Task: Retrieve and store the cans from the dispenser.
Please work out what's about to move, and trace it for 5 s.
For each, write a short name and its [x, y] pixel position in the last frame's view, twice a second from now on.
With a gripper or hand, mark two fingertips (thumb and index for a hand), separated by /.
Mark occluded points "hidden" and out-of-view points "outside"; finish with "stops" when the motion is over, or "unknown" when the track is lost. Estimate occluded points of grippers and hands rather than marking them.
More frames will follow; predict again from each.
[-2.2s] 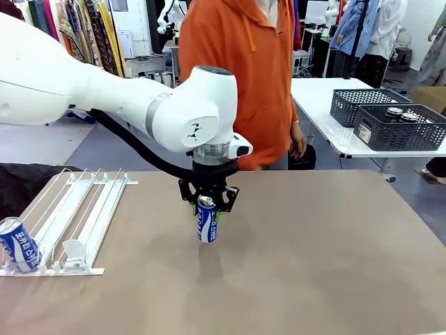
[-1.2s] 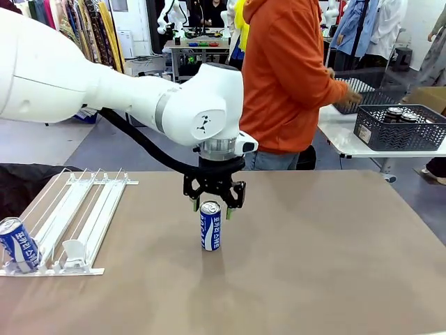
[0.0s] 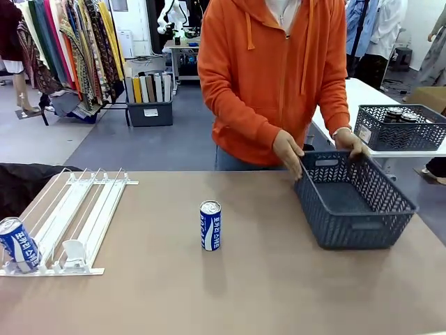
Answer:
blue Pocari Sweat can: [210, 225] [210, 225] [210, 225] [210, 225] [210, 225] [210, 225] [214, 224] [257, 212] [309, 197] [351, 185] [351, 185]
dark gray plastic basket: [354, 200] [356, 204] [358, 208] stops
hand on the left: [303, 154]/[301, 176] [257, 164]/[254, 179] [211, 173]/[207, 183] outside [191, 177]/[185, 186] [210, 172]/[198, 186] [225, 205]/[212, 212] [260, 196]/[251, 203] [301, 175]/[297, 183] [309, 152]/[308, 162] [229, 167]/[225, 175]
hand on the right: [351, 156]/[368, 157] [318, 162]/[329, 166] [285, 169]/[291, 174] [279, 171]/[285, 177] [276, 172]/[282, 179] [286, 169]/[291, 175] [299, 163]/[303, 170] outside outside [317, 166]/[322, 173] [290, 169]/[295, 176]
robot's left gripper: outside outside outside outside outside outside outside [32, 213]/outside [36, 236]/outside [36, 240]/outside [29, 243]/[3, 244]

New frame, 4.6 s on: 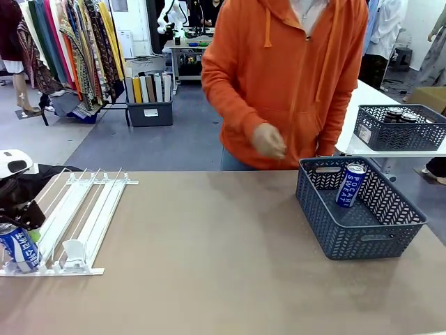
blue Pocari Sweat can: [19, 244] [19, 245] [16, 231] [8, 206] [1, 190] [49, 198] [150, 212] [188, 221] [212, 226] stops
hand on the left: [284, 147]/[283, 157] [215, 172]/[210, 179] [198, 174]/[193, 182] [186, 176]/[181, 184] outside outside outside outside outside outside [230, 167]/[222, 175]
hand on the right: [317, 166]/[322, 173] [284, 170]/[288, 177] [273, 171]/[278, 178] [269, 172]/[274, 179] [275, 171]/[280, 179] [289, 170]/[293, 177] [304, 169]/[309, 177] [297, 169]/[302, 177] [290, 169]/[295, 176] [287, 169]/[292, 176] [286, 169]/[291, 176]
robot's left gripper: [35, 240]/outside [28, 243]/[3, 244] [28, 238]/[3, 239] [12, 201]/outside outside [6, 186]/outside [170, 213]/[151, 205] [219, 220]/[201, 212] [223, 228]/[204, 222] [227, 226]/[203, 218] [219, 178]/[185, 172]

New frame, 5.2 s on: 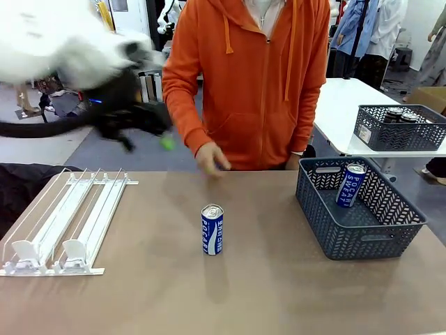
blue Pocari Sweat can: [351, 185] [351, 185] [351, 185] [351, 185] [351, 185] [351, 185] [351, 185] [351, 185] [350, 176] [347, 128] [369, 68]
blue Pocari Sweat can: [213, 230] [238, 216] [334, 165] [326, 187] [327, 186] [327, 186] [327, 186] [327, 186] [327, 177] [331, 130] [366, 73]
dark gray plastic basket: [358, 208] [358, 208] [358, 208] [358, 208] [358, 208] [358, 208] [358, 208] [358, 208] [357, 196] [351, 139] [377, 74]
hand on the left: [230, 167]/[222, 175] [248, 197]/[237, 211] [338, 146]/[342, 159] [317, 167]/[319, 175] [230, 153]/[221, 160] [189, 176]/[185, 185] [189, 176]/[184, 185] [248, 159]/[243, 170] [308, 155]/[303, 180] [312, 116]/[314, 132] [364, 68]/[367, 77]
hand on the right: [286, 169]/[291, 176] [288, 167]/[293, 174] [290, 167]/[294, 174] [288, 167]/[292, 174] [277, 170]/[283, 177] [268, 171]/[274, 179] [272, 170]/[277, 178] [311, 164]/[320, 169] [359, 151]/[373, 156] [333, 108]/[347, 108] [327, 59]/[339, 57]
robot's left gripper: [169, 149]/[135, 151] [13, 142]/outside outside outside stops

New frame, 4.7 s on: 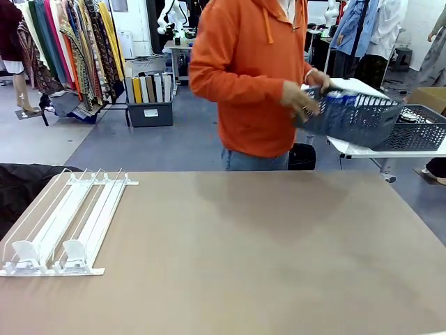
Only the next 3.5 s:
blue Pocari Sweat can: [346, 110] [358, 81] [350, 101] [363, 103] stops
blue Pocari Sweat can: [332, 111] [357, 85] [351, 106] [363, 107] stops
dark gray plastic basket: [348, 116] [366, 87] [358, 106] [371, 107] stops
hand on the left: [314, 100]/[318, 112] [359, 80]/[361, 87] [357, 100]/[356, 107] [341, 123]/[337, 132] [276, 163]/[272, 172] [203, 176]/[199, 184] outside outside
hand on the right: [323, 91]/[336, 89] [322, 69]/[333, 68] [323, 85]/[330, 87] [323, 104]/[329, 107] [299, 141]/[303, 146] [288, 169]/[293, 174] [279, 173]/[284, 180] [281, 176]/[286, 183]

